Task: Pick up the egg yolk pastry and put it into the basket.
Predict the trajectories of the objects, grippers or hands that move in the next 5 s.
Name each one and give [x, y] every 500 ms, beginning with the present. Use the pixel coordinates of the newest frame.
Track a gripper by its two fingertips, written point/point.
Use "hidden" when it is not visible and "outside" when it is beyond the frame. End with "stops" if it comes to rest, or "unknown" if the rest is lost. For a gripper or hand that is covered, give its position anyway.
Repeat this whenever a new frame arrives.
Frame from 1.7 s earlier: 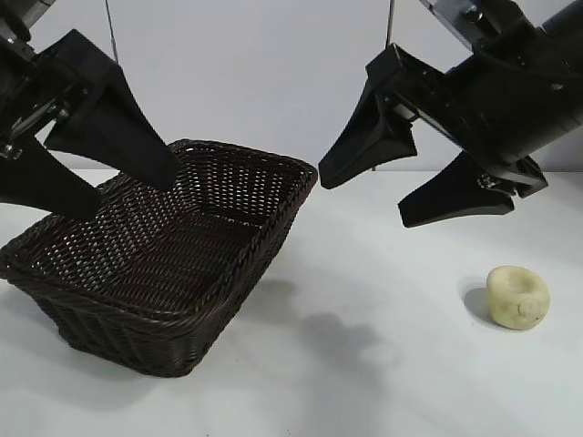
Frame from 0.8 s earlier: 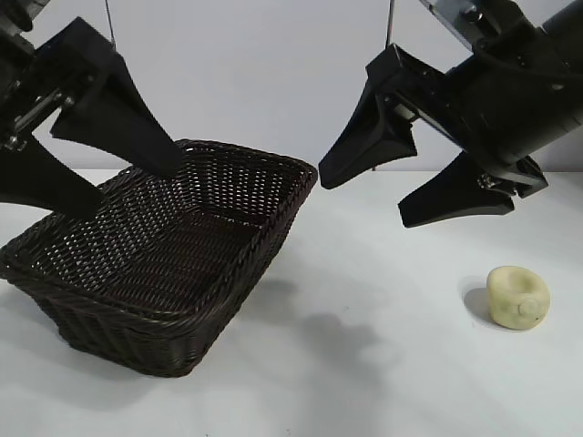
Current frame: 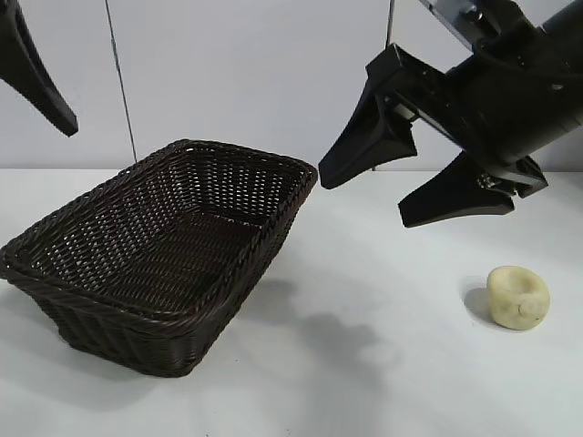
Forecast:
dark brown wicker basket: [161, 256] [161, 256] [161, 256] [161, 256] [161, 256] [161, 256] [162, 256] [169, 260] [175, 239] [185, 211] [217, 240]
left gripper: [73, 133]/[0, 173] [93, 186]/[0, 265] [103, 221]/[8, 311] [89, 239]/[4, 331] [88, 235]/[6, 326] [95, 270]/[13, 359] [83, 294]/[38, 357] [71, 303]/[57, 338] [62, 273]/[52, 292] [58, 227]/[44, 233] [95, 232]/[75, 232]

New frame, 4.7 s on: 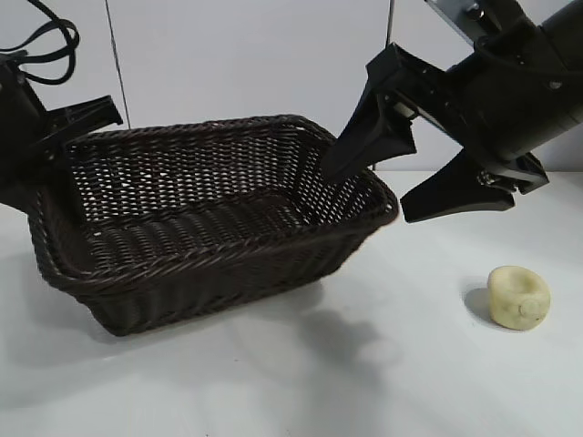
dark brown wicker basket: [206, 220] [223, 251] [225, 267] [231, 283] [230, 290] stops
left gripper: [80, 225]/[62, 228] [103, 235]/[83, 235] [111, 246]/[92, 245] [118, 262]/[97, 260] [137, 252]/[70, 251] [150, 233]/[54, 246] [115, 198]/[25, 211] [53, 176]/[0, 185] outside outside outside

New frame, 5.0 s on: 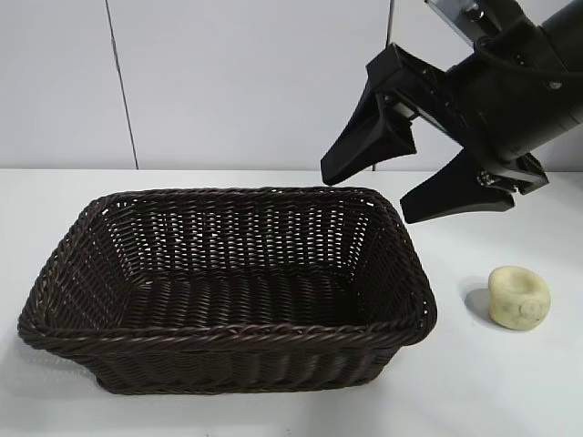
pale yellow egg yolk pastry: [518, 298] [518, 298] [518, 298] [518, 298] [518, 298] [518, 298] [519, 298] [525, 300] [528, 301] [519, 256] [509, 182]
right gripper: [325, 177]/[404, 214] [325, 177]/[404, 214] [325, 177]/[404, 214] [323, 179]/[404, 217] [339, 136]/[421, 179] [445, 138]/[530, 167] [468, 205]/[551, 232] [462, 269]/[543, 291] [508, 286]/[549, 291] [517, 243]/[542, 240] [509, 166]/[535, 163]

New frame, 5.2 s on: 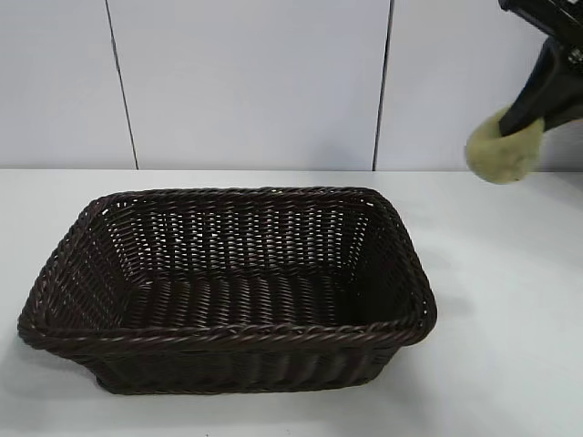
pale yellow egg yolk pastry: [504, 146] [338, 166] [250, 227] [251, 273] [253, 299] stops
right gripper: [505, 129]/[532, 127] [340, 152]/[366, 149] [252, 217]/[276, 213] [234, 244]/[282, 252] [251, 232]/[328, 254] [373, 201]/[442, 215] [495, 170]/[556, 175] [571, 192]/[581, 198] outside outside outside

